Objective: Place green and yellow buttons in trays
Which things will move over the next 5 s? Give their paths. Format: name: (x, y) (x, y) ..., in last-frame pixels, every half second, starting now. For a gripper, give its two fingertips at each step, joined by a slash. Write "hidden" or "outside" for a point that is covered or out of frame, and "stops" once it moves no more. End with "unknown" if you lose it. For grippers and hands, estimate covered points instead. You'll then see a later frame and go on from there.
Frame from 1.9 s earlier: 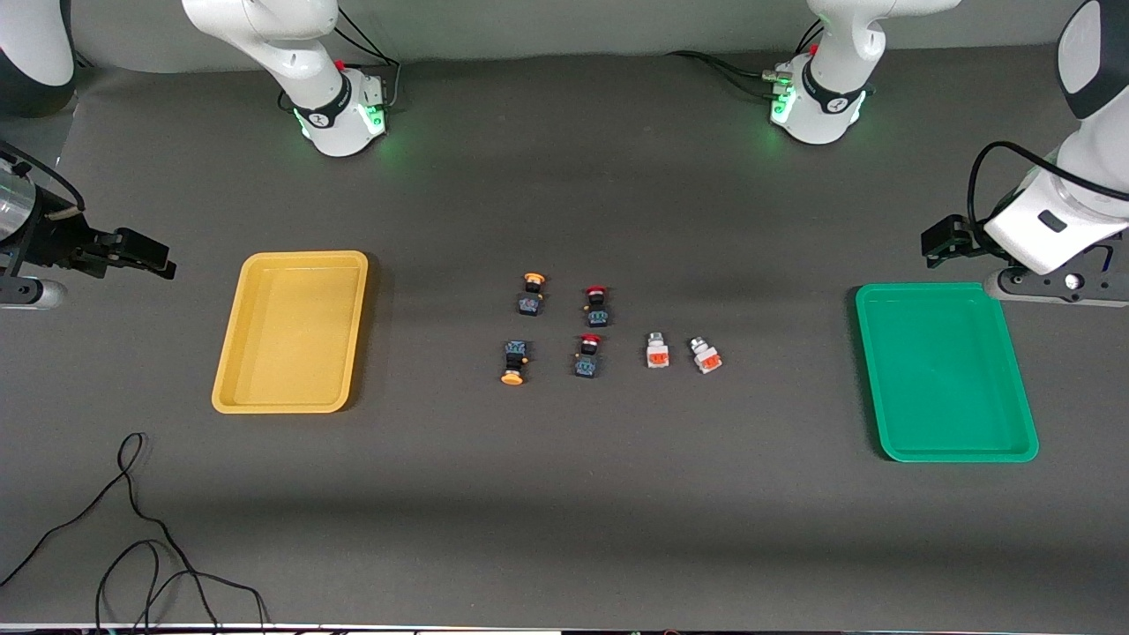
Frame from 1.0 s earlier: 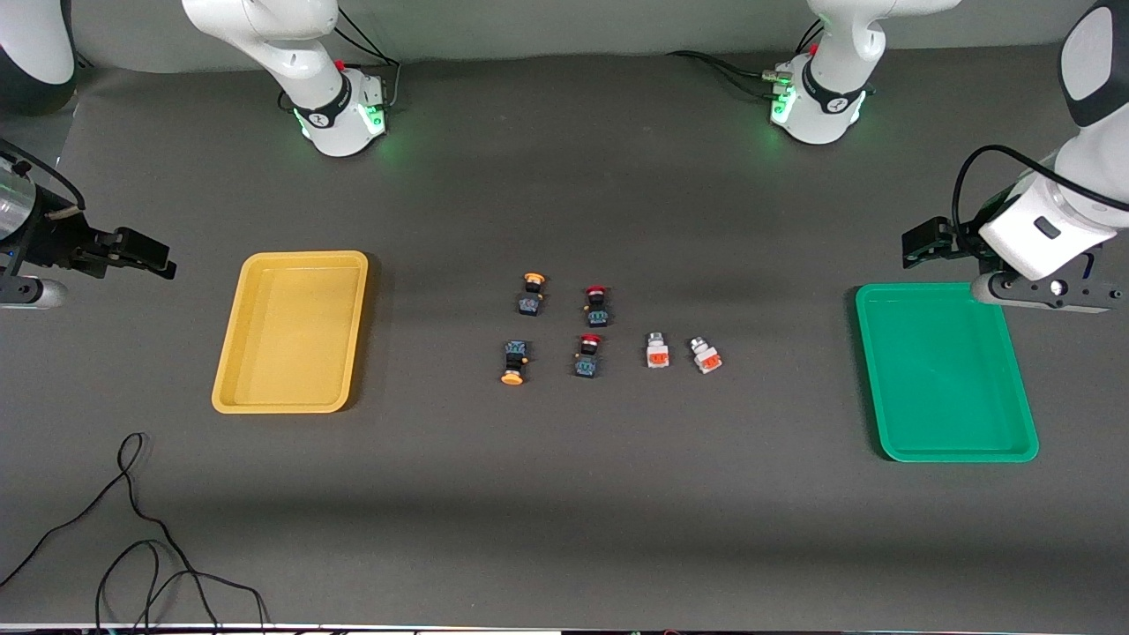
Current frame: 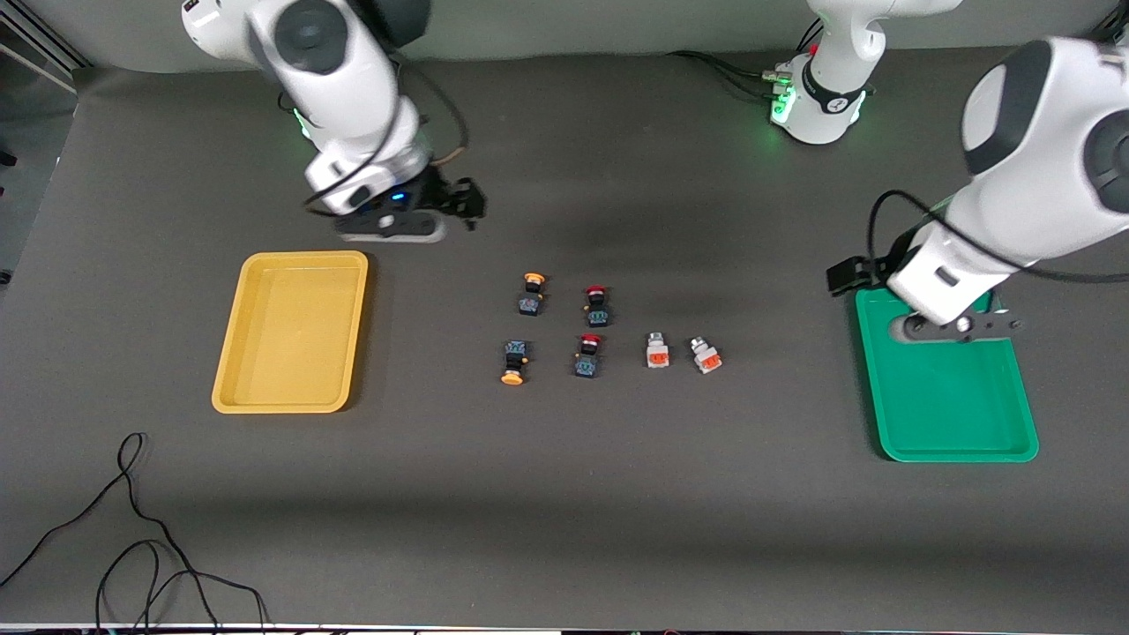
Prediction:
yellow-capped black button: (531, 293) (531, 293) hidden hidden (538, 292) (537, 298) (457, 284) (286, 293) (229, 316) (250, 334) (259, 336)
white and orange button: (706, 355) (706, 355) (706, 355) (706, 355) (705, 355) (703, 355) (719, 347) (815, 317) (971, 310) (1026, 332) (1003, 355)
robot's left gripper: (837, 290)/(902, 287) (753, 341)/(810, 329) (714, 375)/(761, 359) (686, 373)/(728, 353) (685, 370)/(725, 350) (693, 365)/(711, 357) (703, 361)/(721, 353) (794, 329)/(817, 322) (951, 324)/(977, 323) (1011, 343)/(1036, 345) (989, 368)/(1011, 370)
robot's right gripper: (409, 225)/(468, 227) (476, 236)/(529, 241) (500, 279)/(546, 285) (498, 297)/(541, 303) (503, 305)/(543, 311) (515, 313)/(534, 316) (461, 304)/(483, 306) (260, 326)/(284, 323) (218, 341)/(240, 338) (249, 349)/(268, 347) (233, 355)/(275, 348)

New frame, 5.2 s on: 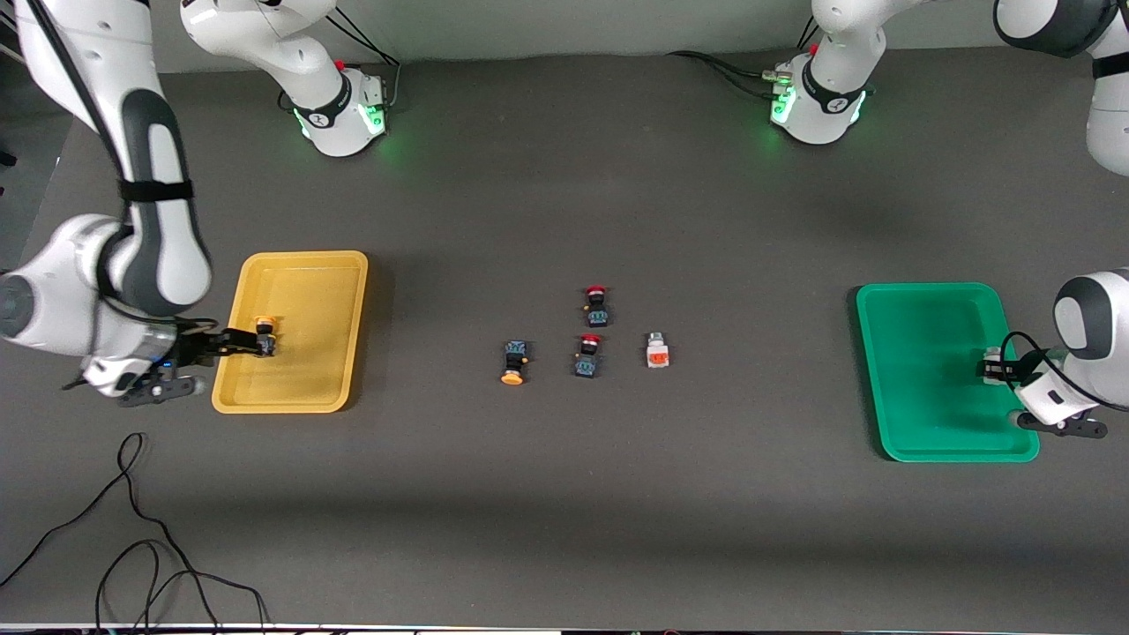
yellow-capped black button: (513, 362) (513, 362) (513, 362) (513, 362) (513, 362) (513, 364) (501, 353) (439, 339) (330, 332) (272, 331) (309, 335)
robot's left gripper: (980, 372)/(1002, 374) (978, 374)/(1000, 376) (972, 376)/(994, 378) (963, 376)/(1009, 379) (981, 360)/(1034, 363) (1009, 312)/(1070, 315) (895, 327)/(950, 320) (734, 363)/(784, 351) (663, 379)/(709, 371) (643, 365)/(688, 360) (644, 362)/(674, 359)
robot's right gripper: (211, 360)/(256, 351) (218, 369)/(270, 360) (391, 349)/(446, 347) (473, 355)/(523, 358) (488, 368)/(533, 372) (495, 374)/(526, 377) (496, 374)/(512, 375) (451, 347)/(469, 349) (307, 350)/(326, 349) (271, 347)/(287, 345) (308, 350)/(324, 347)

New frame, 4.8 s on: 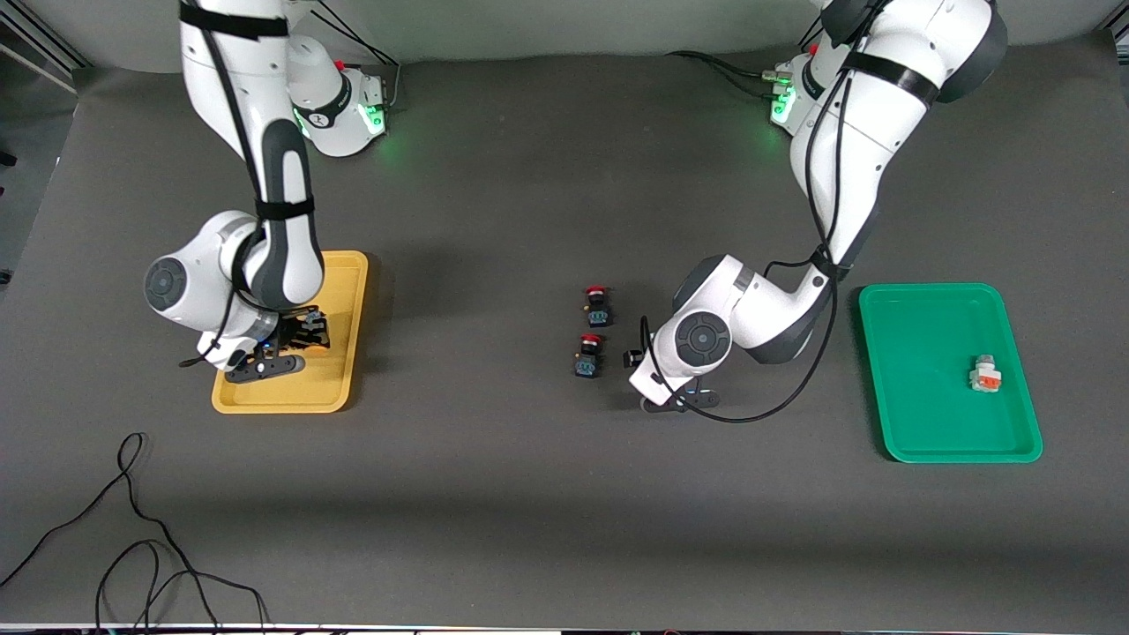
white and orange button: hidden hidden (697, 346) (816, 337) (939, 328) (950, 346) (928, 362) stops
robot's left gripper: (637, 361)/(681, 357) (649, 362)/(668, 360) (693, 358)/(715, 353) (794, 341)/(820, 333) (934, 345)/(961, 340) (950, 375)/(974, 372) (919, 378)/(939, 376) (911, 379)/(931, 377) (910, 377)/(956, 372) (952, 324)/(1011, 320) (1003, 244)/(1079, 236)
robot's right gripper: (309, 346)/(324, 343) (298, 356)/(330, 349) (264, 352)/(310, 340) (208, 331)/(262, 314) (176, 315)/(236, 299) (163, 297)/(224, 282) (135, 279)/(198, 265) (110, 260)/(173, 247) (95, 257)/(161, 249) stops

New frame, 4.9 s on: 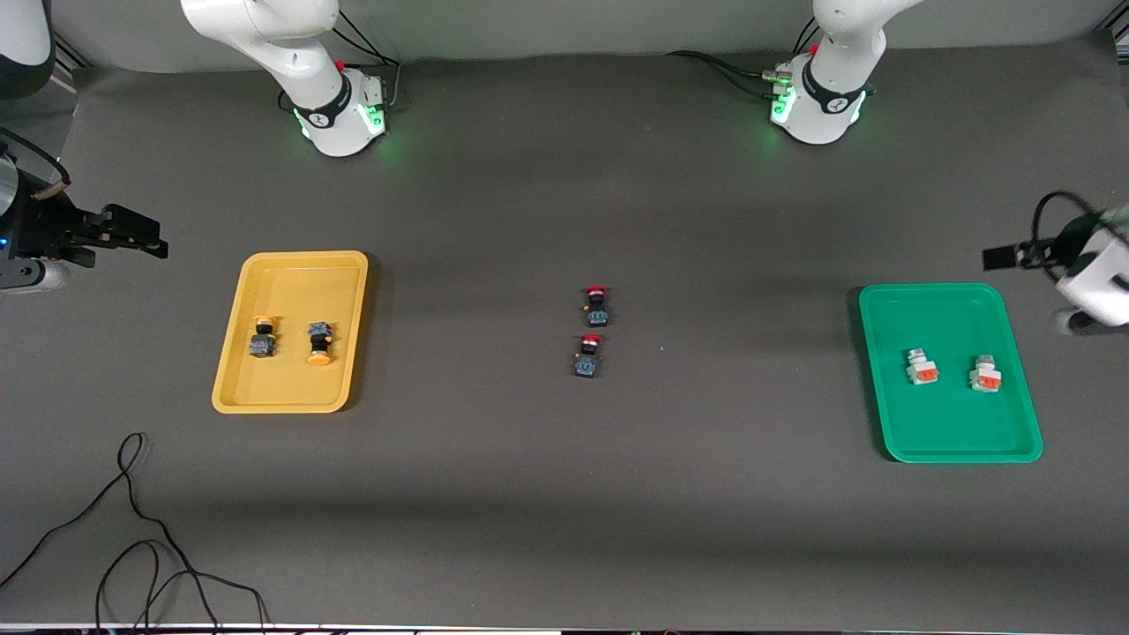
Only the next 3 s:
robot's left gripper: (989, 261)/(1060, 254) (1007, 224)/(1085, 218) (990, 226)/(1066, 223) (963, 231)/(1042, 228) (941, 242)/(1017, 243) (929, 248)/(1003, 250) (910, 246)/(980, 250)

